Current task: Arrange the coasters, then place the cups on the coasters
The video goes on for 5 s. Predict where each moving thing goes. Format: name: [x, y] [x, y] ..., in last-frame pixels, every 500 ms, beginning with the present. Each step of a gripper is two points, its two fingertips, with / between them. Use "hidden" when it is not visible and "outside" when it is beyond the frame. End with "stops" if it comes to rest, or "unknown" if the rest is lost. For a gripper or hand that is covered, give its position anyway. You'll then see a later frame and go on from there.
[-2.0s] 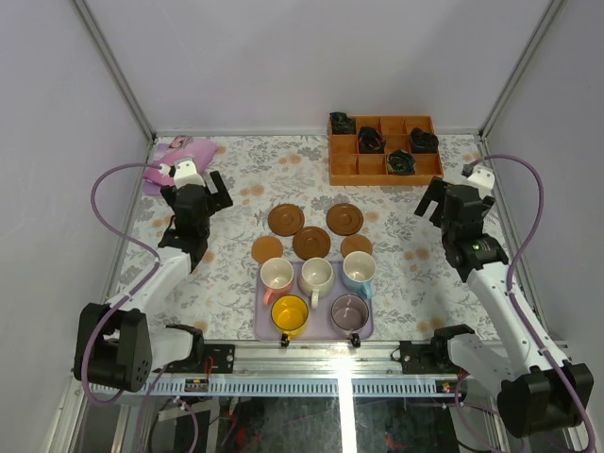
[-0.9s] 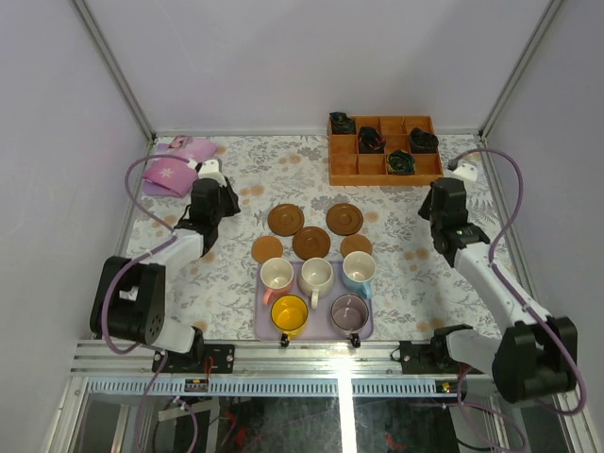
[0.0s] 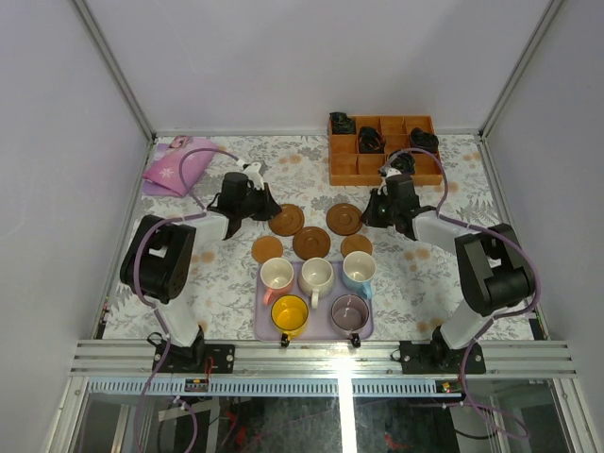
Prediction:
dark brown wooden coaster: [286, 220] [286, 220] [284, 218] [263, 208] [256, 207] [256, 207] [256, 207] [256, 207] [256, 207] hidden hidden
dark brown wooden coaster: [344, 219] [344, 219] [345, 219] [362, 211] [389, 211] hidden hidden hidden hidden hidden [390, 212]
light brown wooden coaster: [267, 249] [267, 249] [267, 249] [267, 249] [267, 249] [267, 249] [267, 249] [268, 248] [270, 245] [275, 237] [280, 223]
light brown wooden coaster: [356, 247] [356, 247] [356, 247] [356, 247] [356, 247] [356, 247] [356, 247] [356, 247] [356, 247] [353, 239] [348, 222]
robot's left gripper: [280, 208]/[280, 208] [287, 211]/[288, 211] [280, 213]/[280, 213] [255, 204]/[256, 204] [248, 203]/[249, 203] [246, 198]/[248, 198] [266, 233]/[266, 233] [261, 247]/[261, 247] [266, 245]/[266, 245] [280, 225]/[280, 225] [284, 212]/[285, 212]
robot's right gripper: [361, 218]/[361, 218] [344, 210]/[344, 210] [346, 215]/[346, 215] [368, 207]/[368, 207] [394, 212]/[394, 212] [383, 205]/[384, 205] [368, 230]/[368, 230] [360, 239]/[360, 239] [355, 245]/[355, 245] [347, 228]/[347, 228] [348, 210]/[348, 210]

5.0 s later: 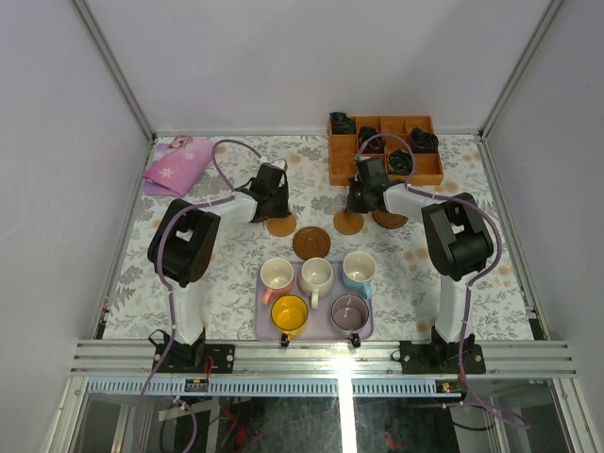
light brown wooden coaster: [348, 222] [348, 211] [347, 208] [347, 208] hidden hidden [349, 207] stops
dark brown wooden coaster: [311, 243] [311, 243] [311, 243] [311, 243] [311, 242] [311, 234] [317, 216] [318, 211] stops
robot's left gripper: [284, 212]/[285, 212] [280, 200]/[281, 200] [279, 204]/[280, 204] [275, 193]/[277, 193] [268, 207]/[270, 207] [266, 206]/[267, 206] [262, 207]/[264, 207] [251, 203]/[253, 202] [248, 200]/[249, 199] [250, 199]/[252, 198] [242, 203]/[244, 202]
robot's right gripper: [348, 210]/[348, 210] [350, 200]/[350, 200] [354, 199]/[354, 199] [329, 202]/[329, 202] [309, 240]/[309, 240] [308, 230]/[308, 230] [322, 211]/[322, 211] [315, 204]/[315, 204] [315, 203]/[315, 203] [328, 195]/[328, 195] [381, 202]/[381, 202]

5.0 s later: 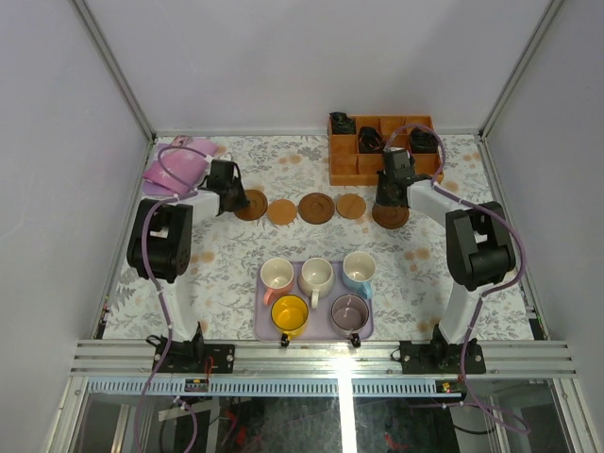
robot's left gripper: [242, 203]/[244, 202] [240, 208]/[242, 208] [237, 181]/[241, 179] [249, 182]/[253, 181] [277, 188]/[279, 188] [281, 196]/[282, 196] [279, 213]/[281, 213] [278, 207]/[280, 207] [281, 201]/[282, 201] [281, 197]/[282, 196] [280, 195]/[282, 195]
robot's right gripper: [381, 202]/[381, 202] [391, 200]/[391, 200] [398, 194]/[398, 194] [410, 195]/[410, 195] [407, 182]/[407, 182] [393, 197]/[393, 197] [388, 194]/[388, 194] [382, 195]/[382, 195] [381, 196]/[381, 196] stops

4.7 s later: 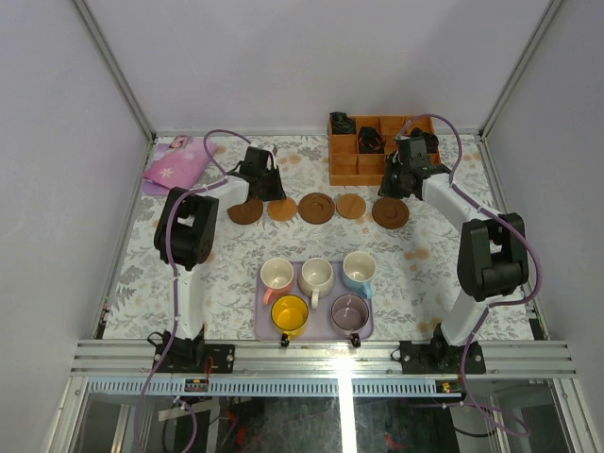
robot's left gripper: [281, 196]/[282, 196] [280, 188]/[282, 188] [285, 182]/[286, 181] [286, 183]/[288, 182] [286, 185]/[288, 185] [287, 189]/[289, 188] [287, 189]/[289, 188] [288, 189]/[290, 189] [290, 184]/[292, 184] [302, 183]/[305, 183] [307, 187]/[310, 187]
robot's right gripper: [380, 193]/[380, 193] [377, 196]/[377, 196] [376, 198]/[376, 198] [358, 202]/[358, 202] [355, 207]/[355, 207] [356, 211]/[356, 211] [354, 213]/[354, 213] [357, 215]/[357, 215] [358, 184]/[358, 184] [382, 204]/[382, 204] [389, 209]/[389, 209]

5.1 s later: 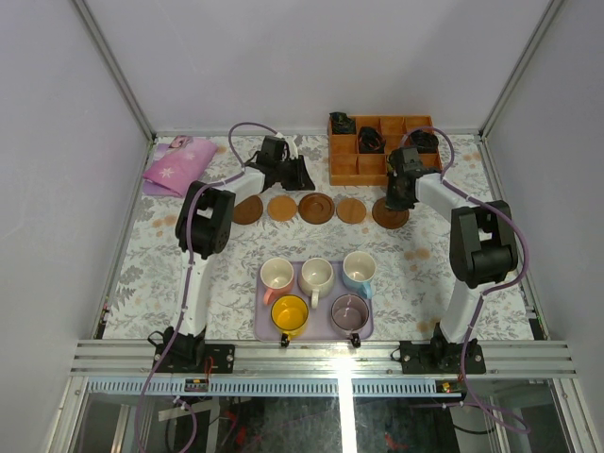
robot's left gripper: [308, 186]/[310, 185] [309, 187]/[312, 187] [308, 190]/[311, 189] [310, 191]/[313, 190] [310, 191]/[313, 191] [298, 182]/[303, 181] [290, 170]/[295, 169] [289, 177]/[294, 176] stops
robot's right gripper: [390, 209]/[390, 209] [391, 212]/[391, 212] [390, 211]/[390, 211] [391, 209]/[391, 209] [393, 209]/[393, 209] [392, 209]/[392, 209] [389, 206]/[389, 206] [389, 204]/[389, 204] [391, 211]/[391, 211] [392, 213]/[392, 213] [389, 186]/[389, 186]

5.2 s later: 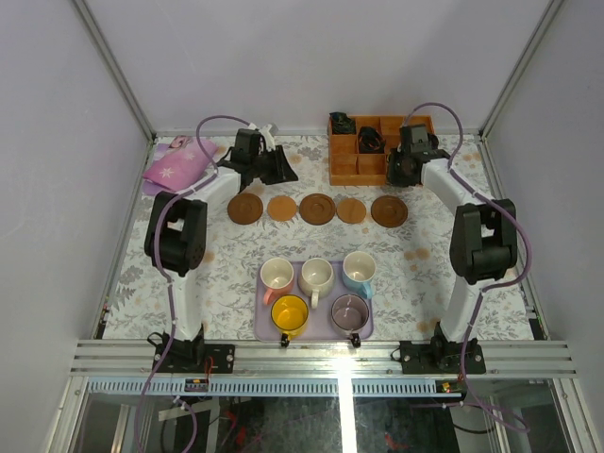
robot's left gripper: [288, 177]/[293, 176] [281, 184]/[287, 184] [249, 194]/[277, 191] [244, 207]/[272, 203] [253, 211]/[281, 210] [256, 217]/[283, 217] [256, 219]/[284, 218] [257, 219]/[284, 219] [259, 203]/[287, 203] [260, 211]/[285, 210] [273, 214]/[273, 214]
robot's right gripper: [389, 184]/[389, 184] [399, 205]/[400, 205] [403, 194]/[435, 199] [393, 228]/[426, 231] [373, 270]/[403, 266] [368, 281]/[396, 277] [362, 302]/[390, 296] [358, 298]/[388, 291] [356, 273]/[387, 264] [357, 276]/[389, 266] [357, 269]/[388, 259]

